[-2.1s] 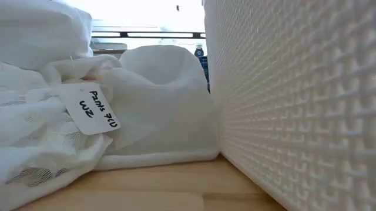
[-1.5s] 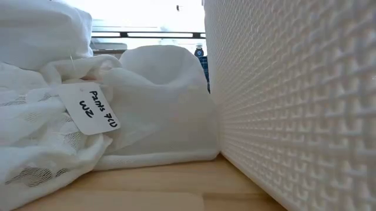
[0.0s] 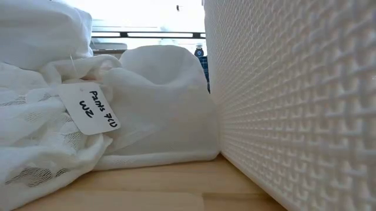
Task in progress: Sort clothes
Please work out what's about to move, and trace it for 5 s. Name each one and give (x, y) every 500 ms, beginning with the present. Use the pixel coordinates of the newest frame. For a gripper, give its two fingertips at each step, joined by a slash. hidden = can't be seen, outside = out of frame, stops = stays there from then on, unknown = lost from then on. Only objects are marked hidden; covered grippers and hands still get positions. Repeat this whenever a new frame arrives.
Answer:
white pants with tag: (38, 50) (38, 50) (38, 50) (38, 50) (38, 50) (38, 50) (38, 49) (38, 49) (50, 49) (82, 50) (114, 51)
left gripper: outside outside outside outside outside outside outside outside (73, 38)/(78, 40) (100, 39)/(105, 39) (128, 40)/(131, 39)

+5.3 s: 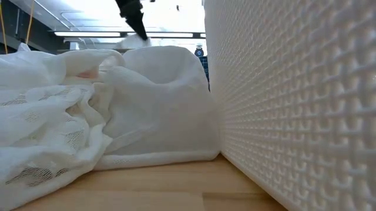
blue plaid garment: (204, 79) (204, 79) (204, 79) (204, 79) (204, 72) (184, 38) (109, 30) (89, 53) (76, 53) stops
left gripper: (145, 40)/(147, 39) outside (207, 47)/(214, 43) (206, 60)/(212, 57) (206, 46)/(210, 45) outside outside (164, 53)/(169, 51) (147, 45)/(154, 42) outside (32, 57)/(58, 57)

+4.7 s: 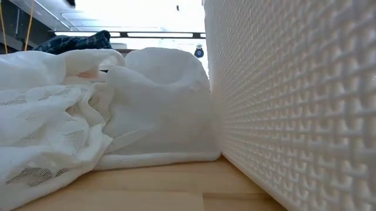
blue plaid garment: (76, 53) (76, 53) (76, 53) (86, 46) (103, 35) (119, 34) (126, 49) hidden hidden hidden hidden
left gripper: outside (32, 57)/(58, 57) (38, 78)/(59, 78) outside outside outside (134, 44)/(139, 44) (137, 68)/(144, 67) (145, 58)/(155, 50) (124, 46)/(133, 40) (95, 47)/(105, 48)

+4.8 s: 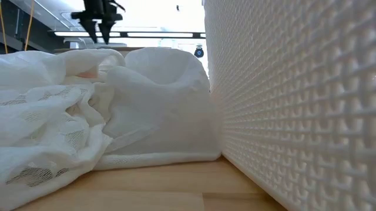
blue plaid garment: hidden hidden hidden hidden (132, 32) (127, 49) hidden hidden (126, 64) stops
left gripper: (96, 43)/(107, 44) (92, 55)/(102, 55) (94, 63)/(103, 63) (96, 62)/(101, 62) outside (126, 38)/(131, 38) (106, 67)/(110, 66) (123, 61)/(134, 57) (98, 27)/(119, 25) outside outside

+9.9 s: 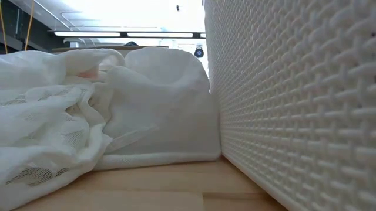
black garment: hidden hidden hidden hidden hidden hidden (186, 29) (141, 35) (117, 47) (144, 59) hidden
beige fabric basket: (109, 77) (109, 77) (109, 77) (109, 77) (109, 77) (109, 77) (109, 77) (109, 77) (121, 77) (138, 77) (139, 75)
right gripper: outside outside outside outside outside outside outside outside (132, 43)/(134, 46) (162, 67)/(167, 69) (161, 69)/(169, 71)

